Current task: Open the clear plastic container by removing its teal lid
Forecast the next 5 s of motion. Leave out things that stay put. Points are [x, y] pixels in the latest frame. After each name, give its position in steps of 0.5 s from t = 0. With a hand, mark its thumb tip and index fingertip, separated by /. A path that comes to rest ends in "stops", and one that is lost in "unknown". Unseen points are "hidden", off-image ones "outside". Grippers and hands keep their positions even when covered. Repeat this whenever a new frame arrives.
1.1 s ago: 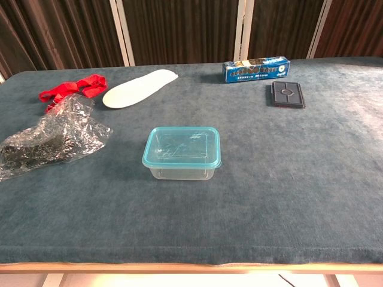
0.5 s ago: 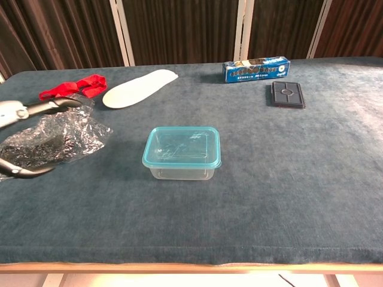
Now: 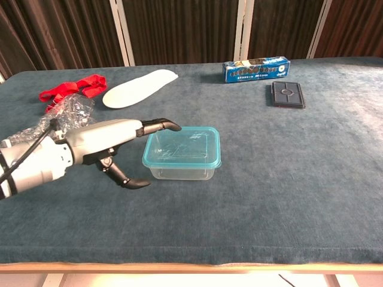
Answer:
teal plastic lid: [182, 146] [186, 144] [188, 135] [186, 139] [184, 141] [185, 139] [194, 150] [202, 157] [206, 157] stops
clear plastic container: [182, 154] [186, 152] [188, 147] [186, 149] [184, 150] [185, 148] [194, 158] [202, 165] [206, 164] stops
left robot hand: [150, 183]/[181, 129] [168, 172]/[195, 125] [169, 169]/[195, 123] [168, 167]/[195, 122] [167, 164]/[193, 122] [167, 162]/[191, 119] [175, 175]/[200, 126] [183, 183]/[208, 131] [189, 182]/[212, 130] stops
right robot hand: outside outside outside outside outside outside [366, 154]/[318, 75] [323, 167]/[285, 108] [251, 189]/[229, 164] [244, 189]/[225, 166] [241, 187]/[227, 169]

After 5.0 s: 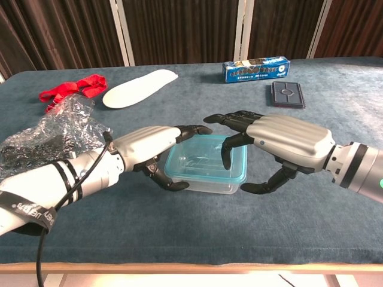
teal plastic lid: [206, 158] [206, 158] [206, 158] [208, 155] [208, 154] [211, 149] [217, 144] [225, 139] [236, 108] [283, 81] [305, 118]
clear plastic container: [206, 166] [206, 166] [206, 166] [207, 168] [208, 171] [211, 171] [217, 169] [225, 165] [264, 186] [257, 193] [257, 193]
left robot hand: [189, 185]/[212, 132] [189, 185]/[212, 133] [190, 186]/[212, 133] [191, 188]/[214, 135] [191, 190]/[212, 134] [192, 189]/[216, 134] [187, 179]/[212, 123] [178, 163]/[204, 107] [162, 145]/[185, 87] [121, 125]/[142, 65] [97, 133]/[115, 77]
right robot hand: [241, 187]/[227, 169] [239, 186]/[224, 167] [238, 185]/[223, 164] [234, 176]/[221, 155] [223, 168]/[217, 158] [224, 158]/[222, 152] [226, 149]/[224, 143] [224, 141]/[223, 135] [235, 102]/[234, 97] [283, 76]/[281, 68] [307, 113]/[294, 96]

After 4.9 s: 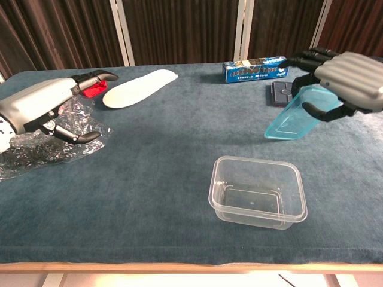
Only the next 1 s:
teal plastic lid: [304, 112] [307, 141] [304, 168]
left robot hand: [100, 133]/[118, 78] [84, 132]/[102, 75] [29, 148]/[53, 87]
right robot hand: [302, 105]/[296, 99] [324, 147]/[286, 84] [382, 146]/[365, 84]

